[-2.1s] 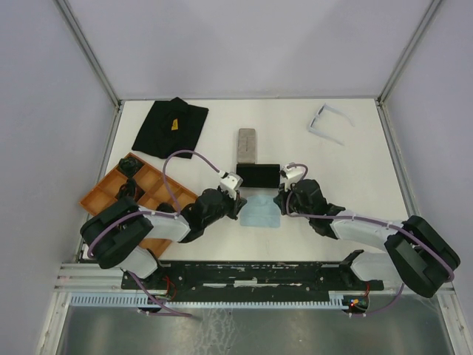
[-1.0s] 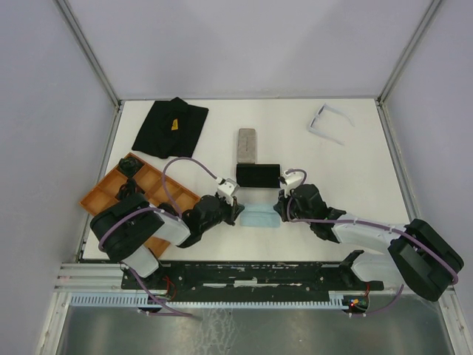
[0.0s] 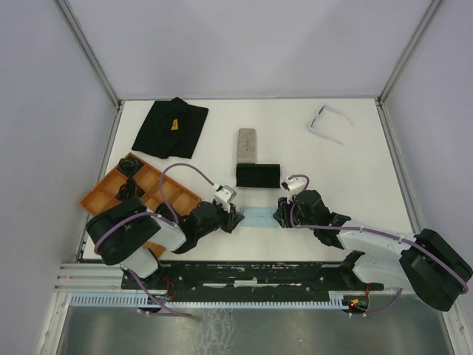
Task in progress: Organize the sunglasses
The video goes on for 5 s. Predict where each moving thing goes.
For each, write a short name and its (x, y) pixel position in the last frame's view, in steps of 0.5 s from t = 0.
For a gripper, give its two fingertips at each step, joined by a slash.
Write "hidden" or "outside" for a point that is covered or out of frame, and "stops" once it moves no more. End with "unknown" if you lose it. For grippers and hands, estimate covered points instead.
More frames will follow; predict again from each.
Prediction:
robot's left gripper: (241, 214)/(244, 216) (236, 209)/(243, 213) (236, 205)/(243, 208) stops
robot's right gripper: (273, 216)/(279, 213) (282, 213)/(288, 211) (272, 205)/(279, 204) (272, 206)/(277, 205) (272, 206)/(273, 206) (271, 206)/(271, 206) (270, 211)/(270, 211) (271, 214)/(271, 214) (271, 217)/(271, 217) (272, 220)/(272, 220) (270, 221)/(275, 219)

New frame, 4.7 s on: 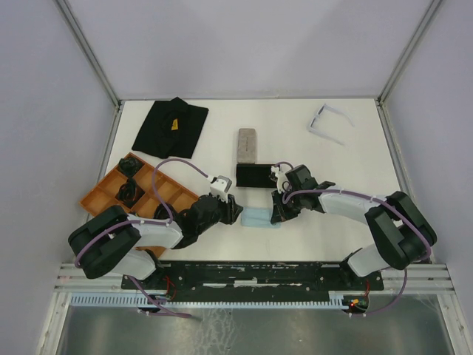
light blue cloth: (261, 217) (261, 217) (261, 217) (261, 217) (261, 217) (261, 217) (261, 213) (259, 202) (255, 195) (253, 195) (251, 195)
robot's left gripper: (236, 205)/(242, 207) (235, 204)/(242, 207) (239, 205)/(249, 209) (242, 205)/(250, 209) (245, 207)/(248, 208) (246, 208)/(246, 208) (245, 206)/(245, 206) (247, 191)/(247, 191) (244, 181)/(244, 181) (241, 184)/(241, 184) (236, 187)/(236, 187)
robot's right gripper: (271, 222)/(273, 221) (276, 213)/(284, 210) (279, 209)/(288, 208) (276, 211)/(284, 211) (276, 212)/(280, 211) (278, 212)/(278, 212) (276, 205)/(276, 205) (273, 192)/(273, 192) (273, 182)/(273, 182) (273, 187)/(274, 187) (267, 191)/(273, 191)

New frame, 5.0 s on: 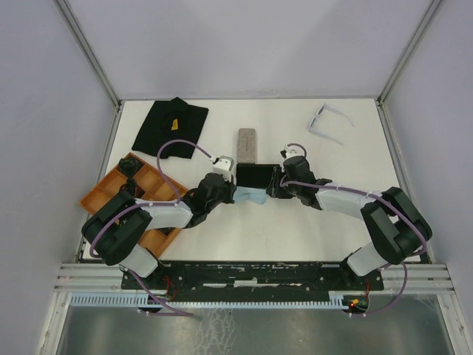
light blue cloth: (251, 195) (251, 194) (253, 191) (255, 187) (256, 183) (258, 181) (259, 180) stops
robot's left gripper: (236, 187)/(236, 187) (235, 187)/(235, 187) (235, 187)/(235, 187) (235, 185)/(235, 185) (241, 175)/(241, 175) (242, 175)/(242, 175) (244, 173)/(244, 173) (243, 172)/(243, 172) stops
robot's right gripper: (266, 192)/(272, 192) (262, 190)/(270, 190) (265, 191)/(266, 191) (266, 187)/(266, 187) (267, 172)/(267, 172) (272, 178)/(272, 178) (275, 178)/(275, 178) (274, 174)/(274, 174) (275, 173)/(275, 173) stops

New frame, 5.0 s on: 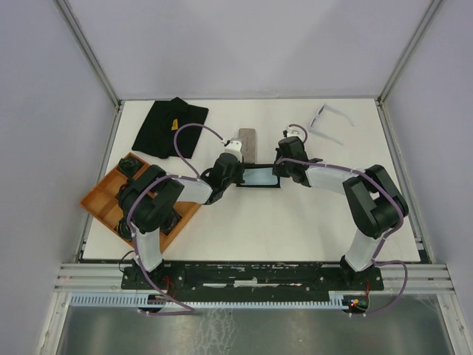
light blue cloth: (259, 177) (259, 177) (260, 177) (260, 176) (261, 176) (264, 178) (270, 182) (267, 185) stops
black glasses case: (258, 175) (258, 175) (258, 175) (259, 175) (259, 175) (262, 177) (268, 182) (267, 184) stops
robot's left gripper: (243, 169)/(243, 169) (243, 168)/(243, 168) (243, 167)/(247, 168) (236, 166)/(246, 168) (234, 176)/(244, 178) (245, 186)/(255, 188) (262, 199)/(272, 203) (244, 181)/(260, 185) (229, 187)/(245, 190) (227, 188)/(243, 192) (226, 189)/(242, 193)
robot's right gripper: (275, 169)/(275, 169) (275, 170)/(275, 170) (272, 168)/(277, 169) (273, 164)/(280, 165) (281, 172)/(290, 173) (285, 173)/(293, 174) (290, 175)/(299, 175) (306, 166)/(317, 168) (313, 131)/(326, 131) (312, 131)/(324, 127) (314, 134)/(319, 132)

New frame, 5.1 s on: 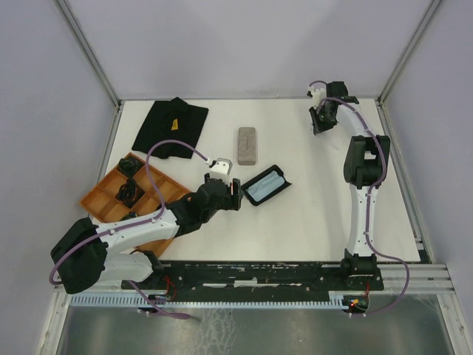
white-framed sunglasses: (328, 124) (329, 150) (329, 172) (328, 188) (327, 202) (327, 201) (325, 198) (323, 196) stops
robot's right gripper: (315, 133)/(317, 132) (315, 143)/(315, 143) (309, 173)/(309, 173) (306, 188)/(310, 190) (308, 179)/(322, 178) (328, 185)/(339, 183) (327, 181)/(336, 179) (328, 183)/(333, 182) (321, 185)/(332, 183) (326, 184)/(335, 182) (329, 187)/(337, 186)

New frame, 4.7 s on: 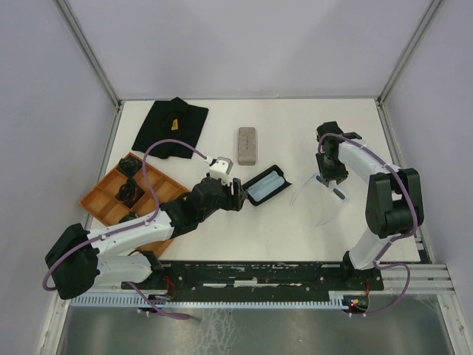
white-framed sunglasses: (321, 196) (321, 196) (321, 196) (321, 196) (321, 196) (320, 193) (319, 191) (321, 189) (320, 188) (321, 183) (330, 171)
robot's right gripper: (328, 185)/(336, 183) (331, 187)/(337, 186) (331, 187)/(337, 185) (329, 187)/(337, 185) (328, 185)/(337, 183) (330, 186)/(335, 185) (330, 185)/(332, 185) (336, 184)/(338, 184) (330, 184)/(334, 183) (333, 184)/(334, 184) (341, 174)/(341, 174)

